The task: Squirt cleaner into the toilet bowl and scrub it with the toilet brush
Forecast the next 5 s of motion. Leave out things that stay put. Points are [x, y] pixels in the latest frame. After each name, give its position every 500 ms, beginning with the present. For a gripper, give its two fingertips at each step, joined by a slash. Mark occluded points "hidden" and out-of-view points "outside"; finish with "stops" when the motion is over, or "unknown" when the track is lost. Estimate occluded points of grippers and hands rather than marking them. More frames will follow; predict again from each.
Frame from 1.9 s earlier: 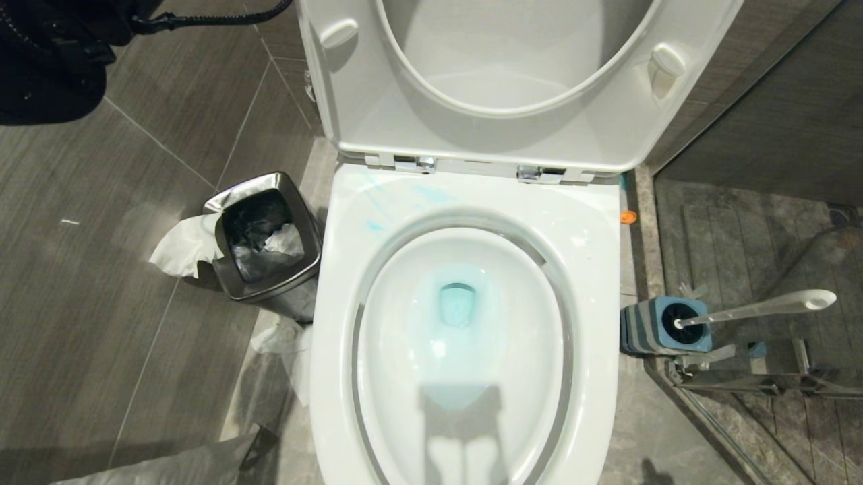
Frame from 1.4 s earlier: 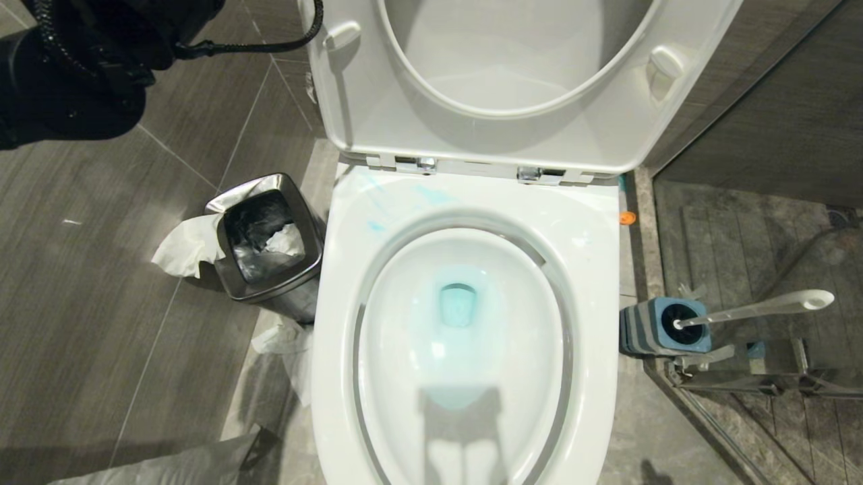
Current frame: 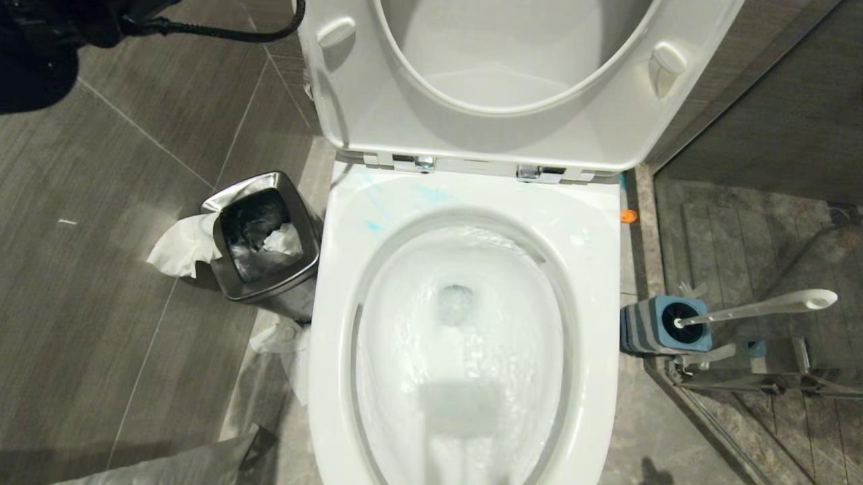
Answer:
robot's left gripper: outside outside outside outside outside outside [247, 44]/[248, 43] [251, 18]/[253, 17] [230, 50]/[231, 50] outside outside

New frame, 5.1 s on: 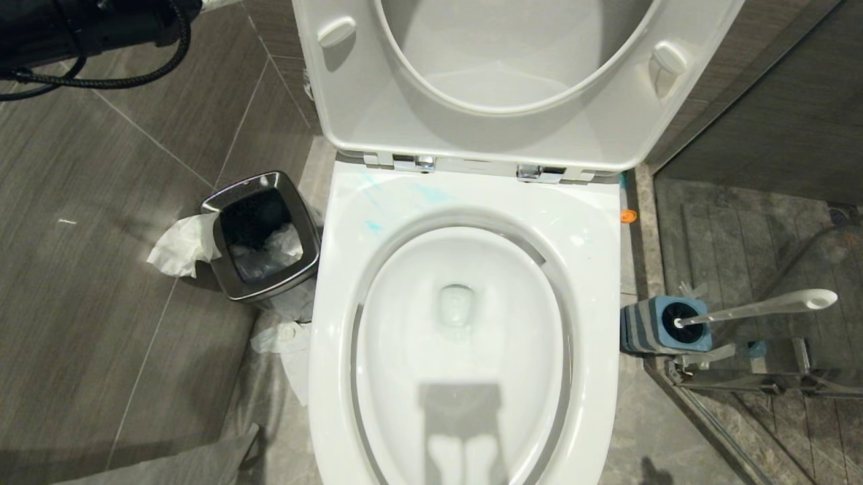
white toilet lid: [512, 47] [512, 47] [512, 47] [516, 48] [525, 53] [533, 57] [538, 59] [541, 65] [533, 72] [524, 77] [517, 86]
white toilet seat ring: [510, 78] [510, 78] [510, 78] [512, 79] [520, 81] [526, 82] [529, 84] [530, 87] [533, 113] [534, 165] [519, 208]

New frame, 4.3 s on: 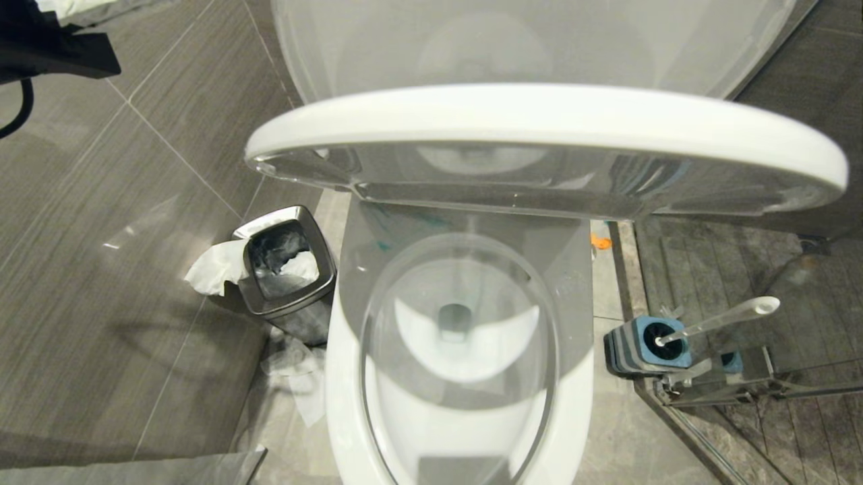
white toilet lid: [526, 74] [519, 83] [513, 92] [507, 101] [506, 120] [506, 139] [503, 188] [492, 292] [486, 334] [481, 350] [478, 357]
white toilet seat ring: [539, 151] [524, 194] [508, 237] [493, 279] [491, 295] [489, 311] [486, 327] [484, 338] [482, 347] [478, 360] [476, 366]
robot's left gripper: outside outside outside outside outside [314, 6]/[315, 6] [353, 163]/[355, 164] [359, 262]/[361, 263] [363, 309]/[364, 310] [367, 324]/[368, 326] [368, 341]/[370, 343]

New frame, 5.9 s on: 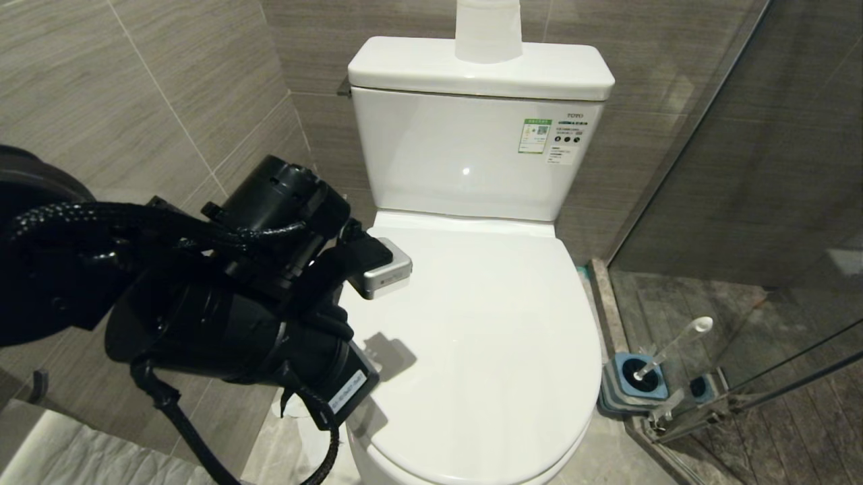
white toilet lid: [473, 353] [471, 359] [467, 368] stops
robot's left gripper: [372, 364]/[373, 366] [388, 382]/[389, 383] [402, 410]/[404, 412] [427, 422]/[428, 424] [440, 437]/[441, 439] [441, 379]/[443, 381] [403, 216]/[405, 216] [276, 95]/[279, 94] [115, 51]/[118, 51] outside outside

